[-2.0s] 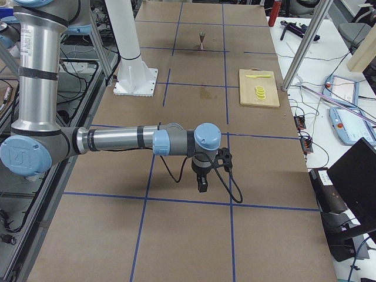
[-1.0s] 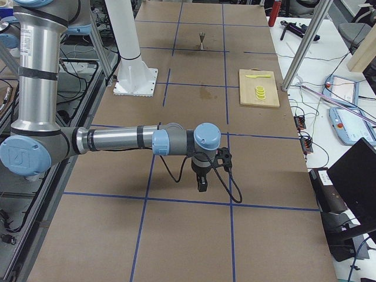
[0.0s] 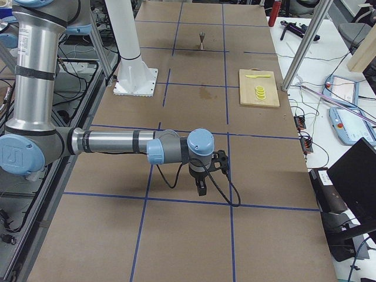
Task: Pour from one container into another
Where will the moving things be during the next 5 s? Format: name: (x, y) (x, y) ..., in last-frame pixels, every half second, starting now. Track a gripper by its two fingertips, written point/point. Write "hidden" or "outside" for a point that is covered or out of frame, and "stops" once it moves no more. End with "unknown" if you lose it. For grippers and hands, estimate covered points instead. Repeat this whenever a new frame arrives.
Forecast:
robot's left gripper: outside/(203, 1) outside/(203, 1) outside/(204, 2) (211, 4)/(207, 8) (216, 14)/(211, 18) (215, 22)/(210, 27) (211, 24)/(207, 30) (202, 27)/(200, 32) (197, 28)/(194, 34) (195, 32)/(193, 38) (195, 36)/(193, 42)
robot's right gripper: (197, 172)/(201, 191) (198, 171)/(202, 190) (200, 168)/(204, 188) (201, 168)/(205, 188) (203, 166)/(208, 185) (204, 163)/(210, 182) (205, 162)/(207, 182) stops

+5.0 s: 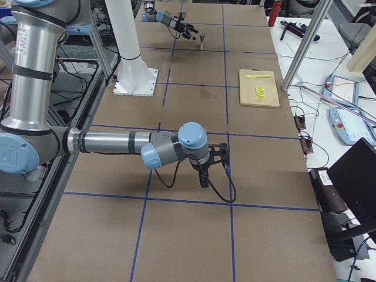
robot's left gripper: (195, 36)/(193, 43) (196, 40)/(194, 46) (199, 38)/(197, 44) (200, 41)/(198, 47) (200, 42)/(199, 49) (201, 44)/(200, 49) (201, 45)/(201, 48) (202, 45)/(201, 47) (203, 43)/(202, 45) (203, 45)/(202, 47) (203, 48)/(203, 49)
robot's right gripper: (205, 164)/(206, 183) (205, 163)/(207, 183) (205, 163)/(207, 183) (205, 164)/(207, 183) (205, 164)/(207, 183) (205, 164)/(207, 183) (205, 164)/(207, 183) (205, 164)/(207, 183) (206, 162)/(208, 182) (210, 148)/(213, 167) (207, 128)/(210, 144)

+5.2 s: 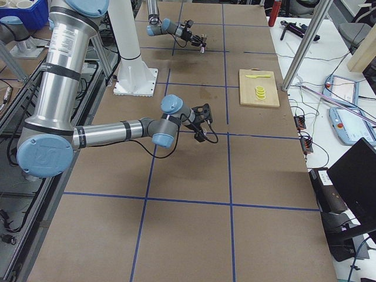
robot's right gripper: (204, 124)/(207, 140) (197, 117)/(199, 131) (190, 118)/(192, 130) (190, 125)/(191, 135) (191, 126)/(192, 136) (191, 126)/(192, 137) (193, 127)/(194, 138) (197, 128)/(197, 139) (201, 129)/(201, 140) (203, 129)/(203, 140) (204, 129)/(204, 140)

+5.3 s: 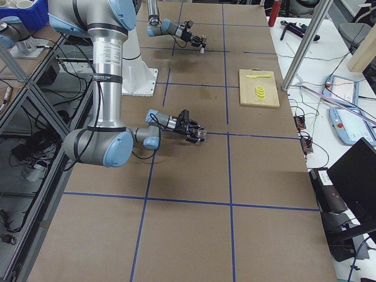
metal jigger: (203, 44) (203, 44) (203, 46) (204, 50) (204, 54) (205, 60) (206, 65) (207, 68) (207, 70) stops
small clear glass cup: (201, 134) (202, 133) (204, 127) (207, 108) (210, 90) (209, 76) (209, 63) (209, 57) stops
robot's left gripper: (203, 49)/(203, 50) (203, 49)/(203, 50) (203, 50)/(202, 51) (203, 53)/(203, 55) (205, 59)/(204, 60) (206, 65)/(205, 67) (208, 71)/(206, 73) (208, 74)/(207, 76) stops
robot's right gripper: (204, 131)/(204, 141) (205, 132)/(205, 140) (208, 129)/(208, 135) (212, 112)/(213, 117) (213, 91)/(215, 96) (211, 73)/(213, 77) (210, 63)/(212, 66) (210, 59)/(212, 61) stops

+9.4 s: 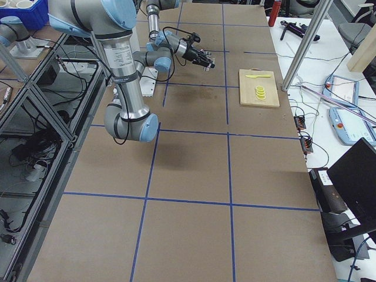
metal jigger: (207, 61) (206, 53) (205, 44) (204, 37) (203, 37) (203, 38) (203, 39) stops
small clear glass cup: (211, 62) (210, 74) (209, 86) (209, 97) (209, 96) (209, 96) (209, 95) (209, 94) (209, 92) stops
robot's left gripper: (208, 64)/(207, 66) (206, 50)/(205, 52) (204, 42)/(203, 43) (204, 42)/(203, 43) (204, 42)/(203, 43) (203, 43)/(202, 44) (202, 45)/(201, 46) (201, 45)/(200, 46) (201, 45)/(200, 46) (201, 45)/(200, 47) (200, 45)/(198, 48)
robot's right gripper: (212, 67)/(214, 70) (211, 88)/(212, 93) (211, 98)/(212, 103) (211, 97)/(212, 102) (211, 96)/(212, 102) (211, 95)/(212, 100) (211, 94)/(212, 100) (211, 93)/(212, 99) (211, 93)/(212, 98) stops

